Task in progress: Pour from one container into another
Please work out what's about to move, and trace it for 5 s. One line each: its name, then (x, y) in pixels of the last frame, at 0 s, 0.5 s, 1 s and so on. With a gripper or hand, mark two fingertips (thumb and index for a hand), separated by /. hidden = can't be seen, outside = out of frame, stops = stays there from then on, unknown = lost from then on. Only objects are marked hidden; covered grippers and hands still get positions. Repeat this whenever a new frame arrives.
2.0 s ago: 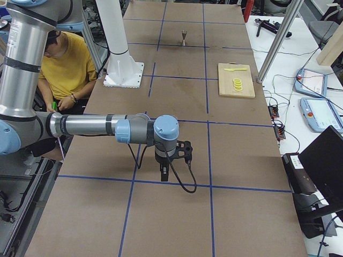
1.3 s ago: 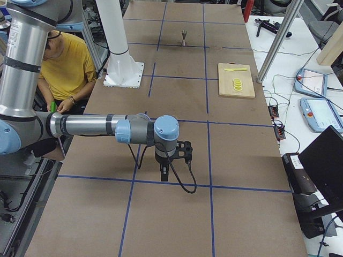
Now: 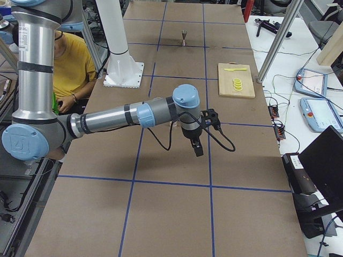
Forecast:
hand on the right: (57, 100)/(58, 109) (57, 99)/(58, 107) (56, 98)/(58, 106) (56, 98)/(57, 104) stops
robot's left gripper: outside outside/(197, 1) (201, 10)/(197, 14) (194, 21)/(191, 26) (186, 28)/(183, 33) (185, 31)/(182, 36) (184, 35)/(182, 41) (184, 37)/(182, 42) stops

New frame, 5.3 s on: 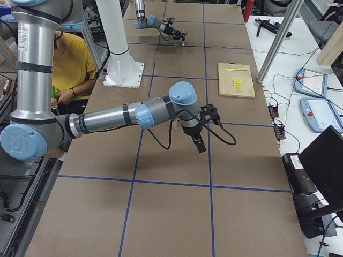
metal jigger: (184, 38) (184, 36) (184, 35) (181, 35) (179, 36) (183, 40) (186, 44) (187, 51) (186, 57) (185, 60) (185, 60)
robot's left gripper: (183, 40)/(183, 41) (183, 39)/(183, 40) (184, 37)/(183, 38) (181, 37)/(180, 37) (178, 38)/(177, 39) (181, 37)/(179, 38) (186, 45)/(184, 46) (187, 53)/(185, 54) (186, 61)/(183, 61) (185, 64)/(182, 64) (184, 64)/(181, 65)
robot's right gripper: (194, 135)/(201, 151) (194, 134)/(201, 150) (194, 134)/(201, 150) (195, 134)/(202, 149) (197, 132)/(205, 147) (198, 131)/(207, 146) (200, 128)/(209, 143) (200, 127)/(209, 142) (199, 129)/(206, 144) (198, 128)/(202, 145) (197, 114)/(199, 130)

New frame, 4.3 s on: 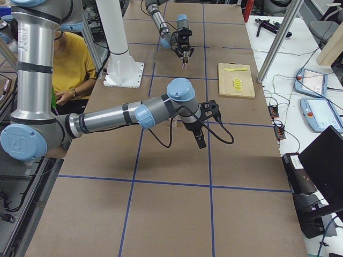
hand on the left: outside outside outside outside outside (50, 94)/(49, 98) (51, 93)/(49, 98) (51, 93)/(49, 98) (51, 92)/(49, 97) (51, 92)/(49, 97) (49, 85)/(48, 90)
robot's right gripper: (198, 129)/(203, 146) (197, 120)/(200, 137) (194, 103)/(195, 118) (190, 98)/(190, 113) (189, 98)/(188, 111) (185, 100)/(183, 112) (180, 104)/(179, 115) (178, 109)/(177, 120) (178, 114)/(176, 124) (177, 117)/(175, 127) (176, 117)/(175, 127)

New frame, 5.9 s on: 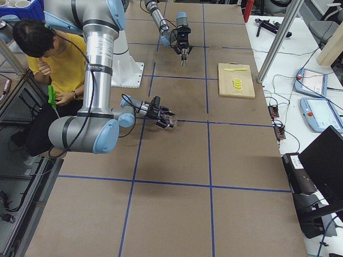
small clear glass cup: (173, 122) (173, 122) (173, 122) (173, 122) (173, 122) (175, 120) (179, 116) (183, 103) (186, 89) (190, 75) (189, 66)
hand on the left: (40, 58)/(46, 64) (44, 73)/(46, 80) (48, 87)/(46, 96) (50, 88)/(49, 94) stops
robot's right gripper: (174, 116)/(173, 126) (174, 116)/(173, 126) (175, 116)/(174, 125) (176, 117)/(175, 126) (177, 119)/(176, 125) (178, 119)/(177, 124) (183, 115)/(182, 120) (188, 105)/(188, 109) (191, 85)/(192, 88) (192, 74)/(194, 77) (192, 65)/(194, 66)

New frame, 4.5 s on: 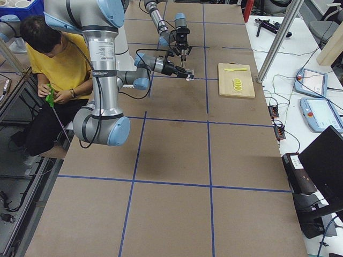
small clear glass cup: (190, 75) (189, 67) (189, 59) (188, 56) (186, 56) stops
hand on the left: (50, 88)/(49, 93) (50, 89)/(50, 94) (51, 89)/(51, 95) (51, 89)/(51, 95) (52, 89)/(52, 95) (38, 68)/(36, 72) (31, 60)/(29, 63) (40, 79)/(41, 84) (47, 90)/(48, 96) (49, 92)/(49, 98) (49, 92)/(49, 98)
robot's right gripper: (192, 75)/(194, 77) (192, 65)/(194, 66) (192, 59)/(193, 59) (189, 59)/(191, 58) (187, 59)/(189, 57) (187, 58)/(189, 57) (187, 59)/(189, 57) (187, 57)/(189, 55) stops

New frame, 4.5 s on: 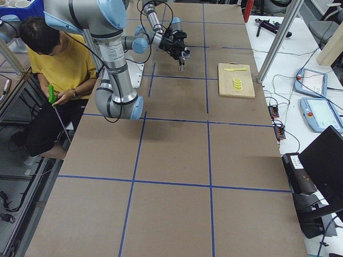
metal jigger: (182, 63) (182, 63) (182, 63) (182, 63) (182, 63) (182, 63) (182, 63) (182, 62) (183, 61) (185, 54) (187, 46)
small clear glass cup: (185, 54) (186, 54) (186, 54) (186, 53) (187, 52) (187, 51) (187, 50) (190, 51) (194, 53) (196, 54) (199, 55)
robot's left gripper: (182, 65)/(179, 66) (182, 65)/(179, 66) (182, 65)/(179, 66) (182, 65)/(179, 66) (182, 65)/(179, 65) (182, 65)/(179, 65) (182, 65)/(179, 65) (182, 65)/(179, 65) (183, 64)/(180, 65) (184, 60)/(182, 60) (187, 50)/(184, 50)
robot's right gripper: (187, 57)/(189, 53) (187, 57)/(190, 53) (187, 57)/(190, 52) (187, 57)/(190, 51) (187, 56)/(190, 51) (187, 56)/(190, 51) (187, 54)/(190, 49) (189, 51)/(192, 47) (196, 55)/(199, 52) (201, 56)/(204, 53) (201, 58)/(204, 54)

